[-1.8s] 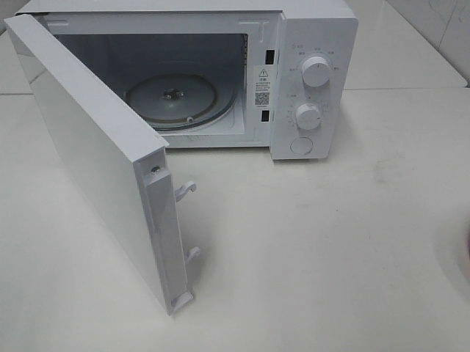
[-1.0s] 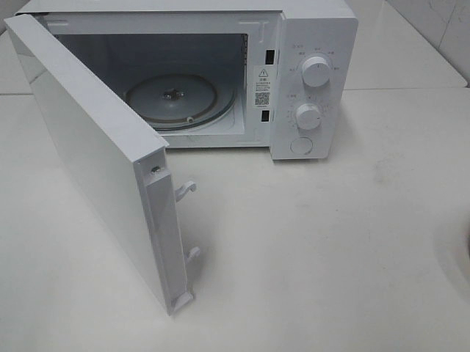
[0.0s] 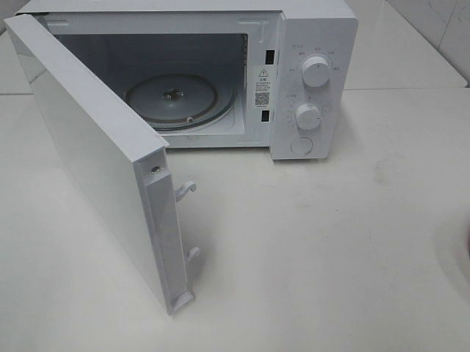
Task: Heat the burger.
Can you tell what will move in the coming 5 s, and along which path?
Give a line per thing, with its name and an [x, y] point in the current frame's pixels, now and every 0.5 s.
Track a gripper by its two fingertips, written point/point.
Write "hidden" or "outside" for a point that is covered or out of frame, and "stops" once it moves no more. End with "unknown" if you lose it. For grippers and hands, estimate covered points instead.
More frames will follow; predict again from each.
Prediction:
white microwave door: [102, 155] [102, 155] [102, 155] [102, 155] [102, 155] [102, 155] [102, 155] [102, 155] [103, 155] [125, 129] [153, 96]
black robot gripper: outside outside outside outside outside outside outside [13, 120]/[21, 155] [50, 120]/[60, 151] [99, 106]/[118, 133] [149, 89]/[178, 113]

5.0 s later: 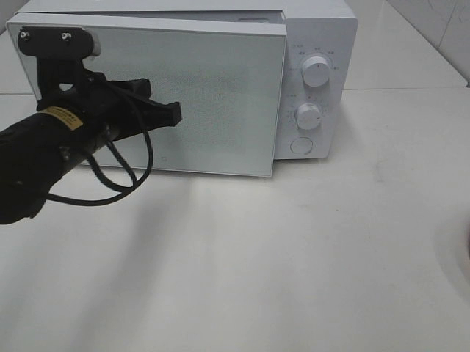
black robot gripper: [149, 89]/[178, 113] [183, 77]/[220, 95] [220, 84]/[258, 101] [227, 80]/[265, 98] [223, 103]/[257, 121] [227, 153]/[247, 178] outside outside outside outside outside

